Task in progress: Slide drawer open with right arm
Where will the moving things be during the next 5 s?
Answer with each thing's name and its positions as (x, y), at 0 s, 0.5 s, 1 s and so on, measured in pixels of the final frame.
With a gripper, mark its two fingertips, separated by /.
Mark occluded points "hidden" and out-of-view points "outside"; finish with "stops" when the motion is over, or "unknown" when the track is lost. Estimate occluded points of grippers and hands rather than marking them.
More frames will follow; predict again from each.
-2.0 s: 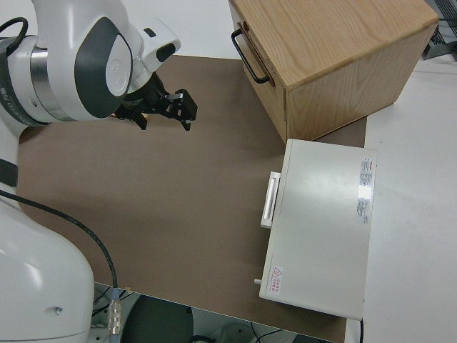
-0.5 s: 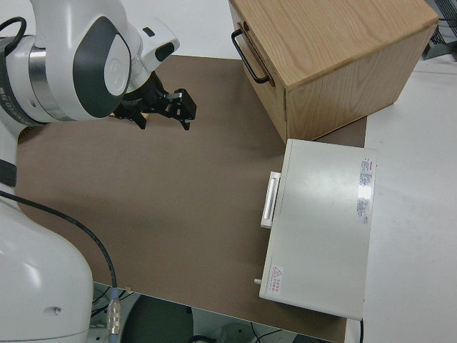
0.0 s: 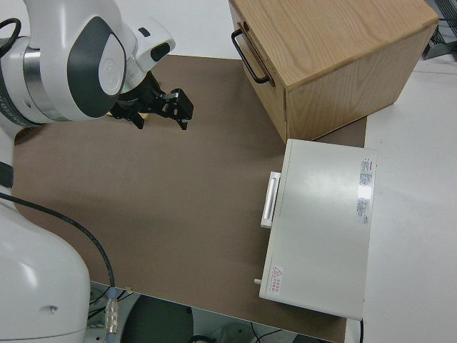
black two-finger gripper: (141, 129)/(184, 129) (148, 122)/(178, 111) (158, 116)/(175, 96) (174, 110)/(178, 88) (189, 105)/(181, 79) (202, 97)/(192, 71) (218, 88)/(208, 61) (236, 80)/(227, 54) (244, 72)/(237, 53) (252, 63)/(247, 51) (254, 59)/(250, 52)

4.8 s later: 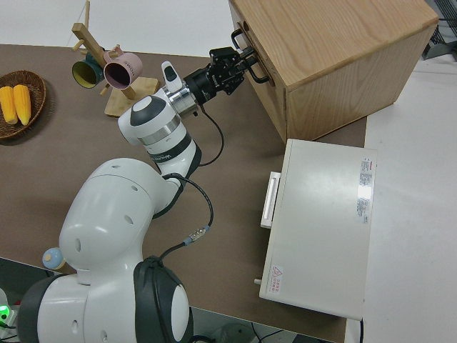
wooden drawer with black handle: (309, 35) (303, 38) (279, 49) (254, 62) (228, 74) (223, 78) (218, 82) (213, 85) stops
black two-finger gripper: (256, 58)/(253, 51) (250, 61)/(247, 54) (225, 72)/(222, 66) (200, 85)/(197, 78) (174, 97)/(171, 91) (165, 104)/(160, 94) (156, 112)/(149, 98) (147, 119)/(137, 102) (136, 124)/(122, 103) (121, 131)/(109, 108) (106, 138)/(105, 117)

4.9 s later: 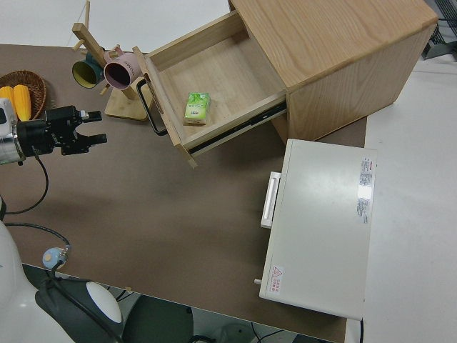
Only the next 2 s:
black two-finger gripper: (106, 138)/(101, 116) (105, 138)/(116, 122) (104, 139)/(132, 128) (110, 137)/(151, 131) (130, 130)/(175, 131)

